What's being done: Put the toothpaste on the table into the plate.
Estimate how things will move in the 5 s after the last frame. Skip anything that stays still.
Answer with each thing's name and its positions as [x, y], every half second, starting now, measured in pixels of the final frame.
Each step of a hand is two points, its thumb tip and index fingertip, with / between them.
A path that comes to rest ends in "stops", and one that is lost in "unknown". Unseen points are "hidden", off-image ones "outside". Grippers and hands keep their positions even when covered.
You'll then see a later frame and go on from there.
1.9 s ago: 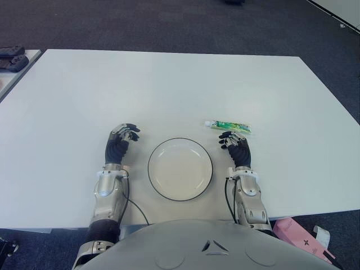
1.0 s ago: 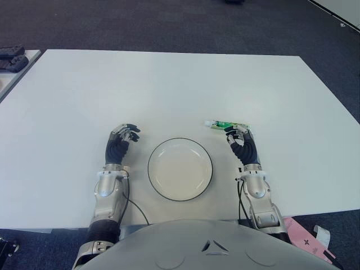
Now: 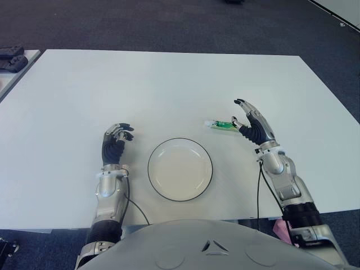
green toothpaste tube: [228, 126] [228, 126] [228, 126] [228, 126] [228, 126] [229, 128] [231, 129] [234, 123] stops
left robot hand: [123, 133]/[130, 125] [124, 133]/[130, 126] [124, 133]/[131, 126] [124, 133]/[131, 126] [124, 134]/[131, 126] [125, 134]/[131, 127] [125, 136]/[132, 128] [124, 136]/[132, 129] [123, 137]/[131, 130] stops
right robot hand: [233, 117]/[237, 100] [225, 121]/[228, 103] [216, 124]/[220, 107] [214, 128]/[213, 113] [216, 131]/[211, 118] [219, 134]/[213, 120] [220, 136]/[214, 122] [222, 129]/[218, 119] [224, 128]/[220, 119] [222, 127]/[219, 118] [223, 125]/[219, 118]

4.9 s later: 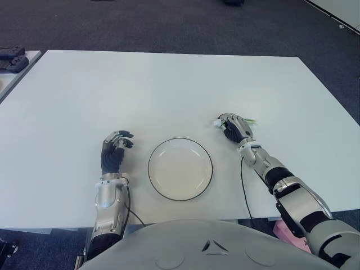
green toothpaste tube: [236, 122] [237, 122] [235, 120] [232, 118] [224, 117] [214, 117] [205, 122] [195, 136] [186, 148] [184, 149] [183, 151]
right robot hand: [222, 125]/[218, 118] [225, 125]/[220, 118] [224, 123]/[218, 116] [223, 121]/[216, 113] [216, 123]/[207, 115] [208, 125]/[197, 118] [200, 132]/[188, 126] [193, 145]/[181, 141] [186, 157]/[173, 156] [182, 158]/[171, 156] [179, 159]/[169, 157]

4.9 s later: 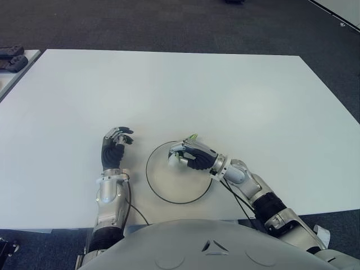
green toothpaste tube: [183, 151] [182, 153] [182, 158] [183, 159] [185, 157] [187, 156] [189, 154] stops
right robot hand: [179, 159]/[169, 156] [179, 161]/[169, 158] [174, 174]/[161, 154] [173, 180]/[160, 154] [174, 180]/[163, 152] [181, 166]/[171, 138] [189, 149]/[180, 121] [200, 132]/[191, 103] [220, 117]/[210, 92] [233, 111]/[225, 95] [234, 116]/[231, 107]

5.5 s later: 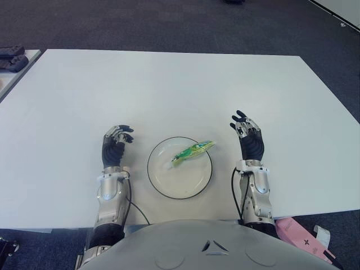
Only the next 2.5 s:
right robot hand: [238, 124]/[236, 119] [243, 132]/[239, 127] [243, 133]/[239, 128] [242, 132]/[238, 127] stops

